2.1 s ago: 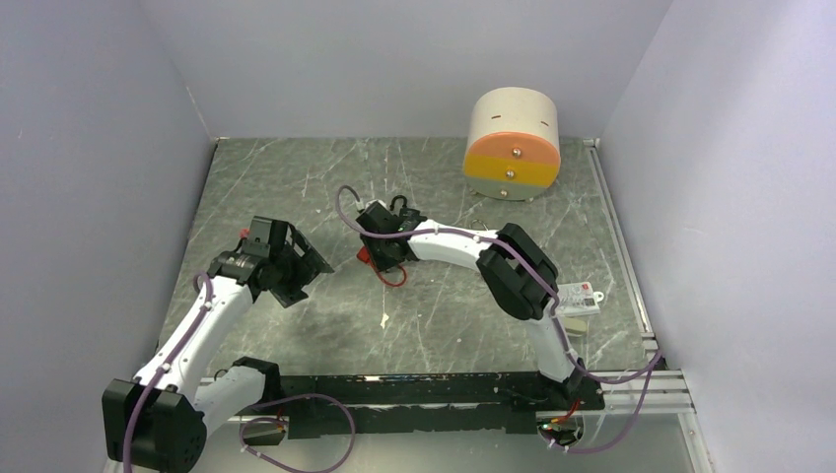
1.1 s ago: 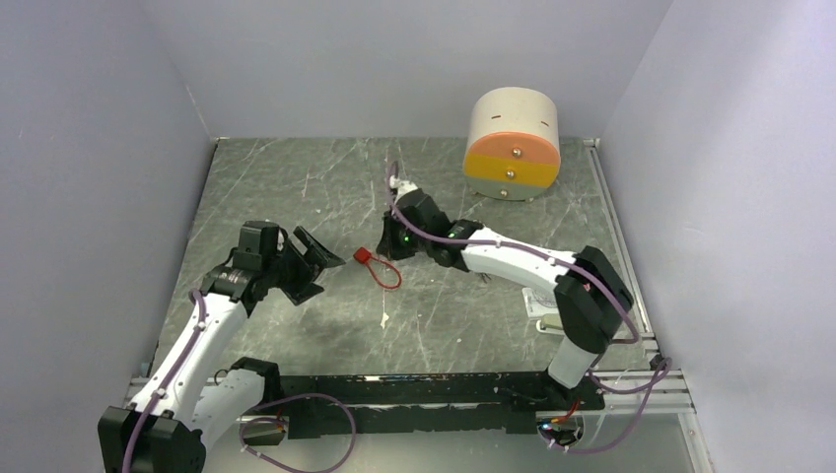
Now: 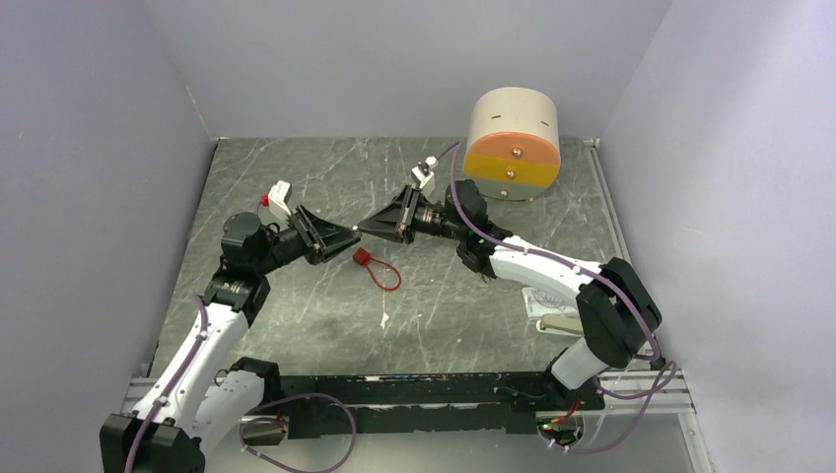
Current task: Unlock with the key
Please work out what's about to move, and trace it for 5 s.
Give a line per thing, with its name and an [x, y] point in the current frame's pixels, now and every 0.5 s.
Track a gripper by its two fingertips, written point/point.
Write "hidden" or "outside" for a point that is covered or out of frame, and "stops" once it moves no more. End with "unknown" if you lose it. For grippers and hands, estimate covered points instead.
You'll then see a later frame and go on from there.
small silver keys: [358, 233] [362, 236] [358, 253] [357, 265] [356, 263] [357, 255] [358, 232] [359, 216] [358, 213] [358, 218] [354, 229]
robot's left gripper: [358, 236]/[359, 232] [361, 238]/[361, 238] [355, 254]/[355, 254] [354, 261]/[354, 261] [354, 261]/[354, 261] [354, 254]/[358, 264] [349, 226]/[358, 231] [349, 206]/[351, 206] [352, 204]/[352, 204] [346, 207]/[346, 207] [348, 220]/[348, 220]
robot's right gripper: [359, 225]/[359, 225] [363, 221]/[369, 230] [359, 242]/[364, 231] [355, 251]/[357, 245] [354, 257]/[354, 257] [358, 246]/[358, 246] [365, 217]/[365, 217] [365, 209]/[365, 209] [361, 208]/[361, 208] [365, 206]/[366, 203] [366, 218]/[357, 210]

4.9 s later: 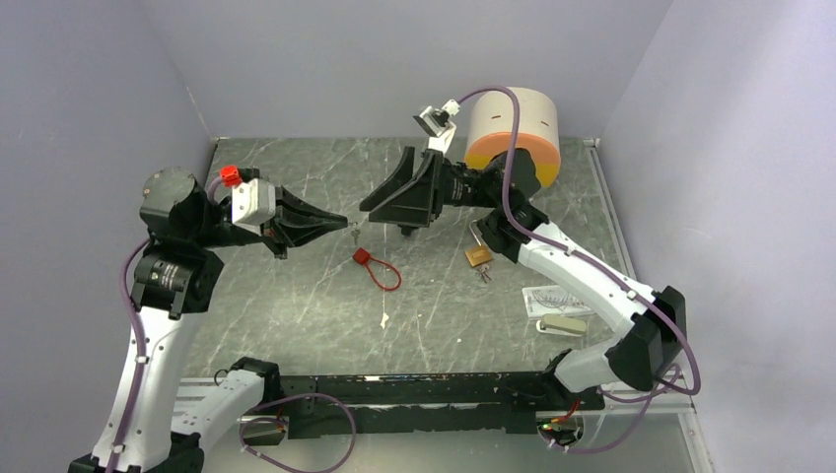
small silver keys: [354, 229] [353, 231] [355, 238] [355, 240] [354, 240] [353, 240] [359, 230] [368, 216] [365, 208] [363, 202] [362, 198]
robot's left gripper: [347, 219]/[347, 219] [348, 224]/[348, 224] [348, 228]/[348, 228] [348, 230]/[348, 230] [348, 228]/[348, 228] [348, 230]/[348, 230] [349, 218]/[347, 246] [316, 181]/[339, 206] [348, 179]/[349, 156] [359, 185]/[359, 173] [361, 191]/[363, 182]
robot's right gripper: [368, 214]/[359, 206] [359, 226]/[352, 223] [354, 229]/[350, 227] [352, 233]/[347, 230] [352, 239]/[347, 236] [351, 239]/[347, 237] [348, 237]/[347, 236] [363, 210]/[363, 206] [370, 195]/[373, 190] [365, 196]/[368, 191] [362, 201]/[364, 196]

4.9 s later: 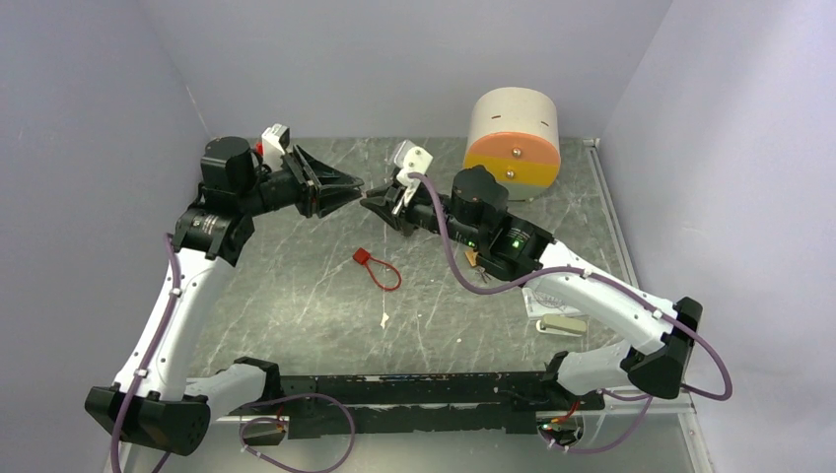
small silver keys: [362, 199] [364, 197] [362, 197] [362, 206] [363, 207] [362, 205] [364, 212] [382, 236] [398, 266] [401, 273] [401, 277]
robot's left gripper: [360, 191]/[362, 181] [364, 187]/[364, 187] [359, 180]/[359, 180] [357, 181]/[357, 181] [359, 183]/[359, 183] [360, 184]/[360, 184] [355, 172]/[360, 183] [330, 188]/[352, 183] [369, 230]/[382, 226] [376, 249]/[390, 245] [363, 270]/[382, 266]
robot's right gripper: [362, 200]/[365, 195] [360, 203]/[363, 198] [376, 196]/[386, 179] [373, 198]/[373, 188] [362, 197]/[363, 191] [359, 199]/[359, 198] [361, 199]/[361, 199] [387, 230]/[387, 230] [398, 258]/[398, 258] [402, 264]/[402, 264] [401, 269]/[401, 269]

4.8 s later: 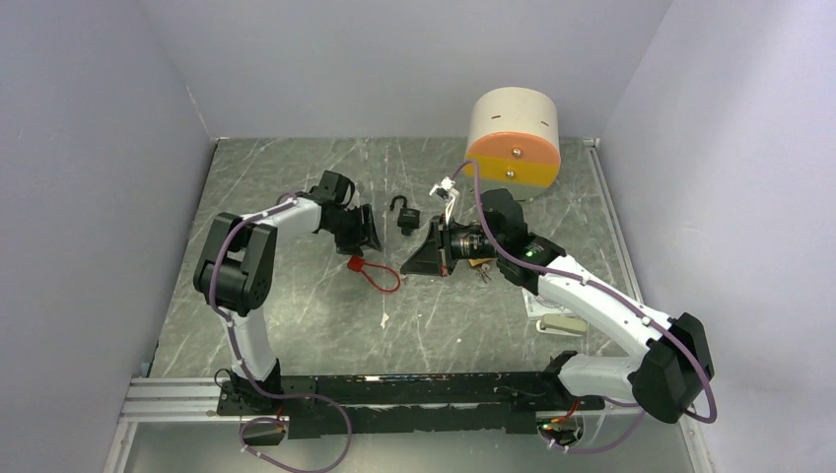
red cable padlock: [374, 273] [379, 305] [375, 305] [358, 299] [347, 295] [348, 293] [354, 289] [370, 278] [373, 286] [370, 281] [366, 263]
small silver keys: [402, 277] [399, 279] [400, 284] [404, 284] [410, 289] [406, 299] [406, 309] [405, 320] [398, 326] [388, 312] [383, 299]
robot's left gripper: [362, 254]/[380, 250] [368, 300]/[389, 299] [372, 300]/[372, 300] [343, 295]/[343, 295] [327, 299]/[356, 289] [335, 312]/[357, 309] [344, 312]/[353, 311] [363, 296]/[374, 294] [369, 303]/[380, 299] [369, 304]/[380, 298] [366, 276]/[375, 270]
robot's right gripper: [402, 268]/[402, 268] [399, 271]/[399, 271] [400, 276]/[400, 276] [403, 275]/[403, 275] [412, 281]/[412, 281] [407, 292]/[407, 292] [408, 303]/[408, 303] [406, 311]/[406, 311] [398, 320]/[398, 320] [388, 307]/[388, 307] [383, 294]/[384, 294]

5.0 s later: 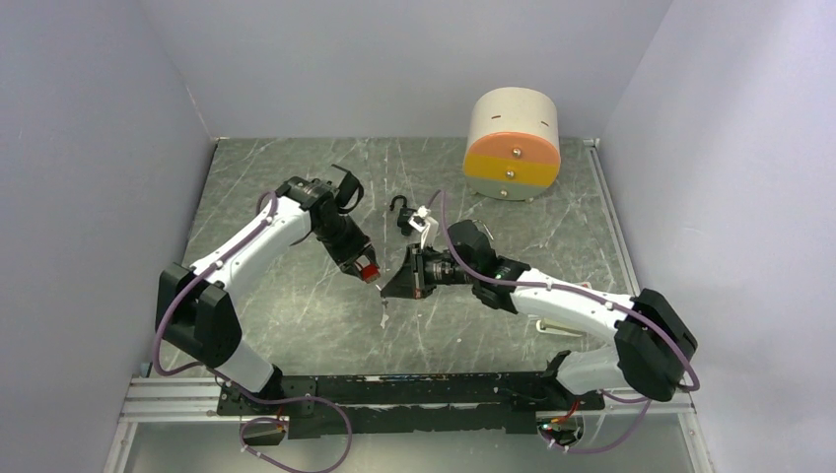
red cable padlock: [366, 261] [367, 254] [366, 252] [366, 251] [366, 248] [364, 242] [361, 243] [358, 242] [357, 243] [353, 239] [350, 236]
small silver keys: [383, 298] [381, 290] [380, 287] [379, 282] [378, 280] [380, 270] [376, 268] [375, 264] [374, 264] [372, 257] [369, 252]
robot's left gripper: [366, 275]/[375, 268] [366, 268]/[375, 261] [364, 267]/[373, 260] [364, 265]/[373, 257] [365, 264]/[373, 256] [367, 257]/[375, 249] [365, 259]/[372, 250] [365, 256]/[371, 246] [364, 257]/[369, 247] [362, 253]/[366, 243] [359, 252]/[363, 241]
robot's right gripper: [382, 292]/[382, 292] [381, 283]/[381, 283] [377, 279]/[377, 279] [378, 275]/[378, 275] [377, 272]/[377, 272] [381, 261]/[381, 261] [378, 260]/[378, 261] [377, 257]/[377, 257] [376, 256]/[376, 256] [373, 250]/[374, 250] [370, 245]/[370, 245]

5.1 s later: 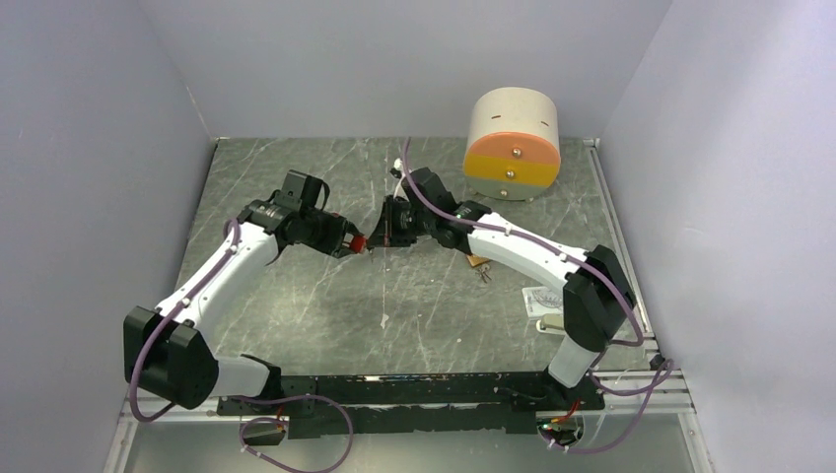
red cable padlock: [349, 235] [350, 239] [358, 251] [363, 255] [363, 254] [363, 252] [359, 250] [357, 246] [354, 240] stops
small silver keys: [368, 251] [371, 255] [377, 266] [381, 269] [381, 269] [379, 269] [374, 267] [372, 264] [372, 259] [375, 253] [373, 252]
robot's left gripper: [358, 248]/[362, 238] [359, 253]/[364, 242] [364, 264]/[369, 254] [370, 268]/[375, 258] [370, 266]/[375, 256] [370, 264]/[375, 254] [366, 261]/[371, 251] [364, 259]/[369, 249] [363, 253]/[368, 243] stops
robot's right gripper: [369, 242]/[370, 242] [372, 248]/[372, 248] [375, 260]/[378, 261] [378, 262]/[390, 265] [377, 261]/[386, 262] [381, 267]/[382, 267] [375, 263]/[375, 263] [375, 260]/[375, 260] [374, 254]/[374, 254] stops

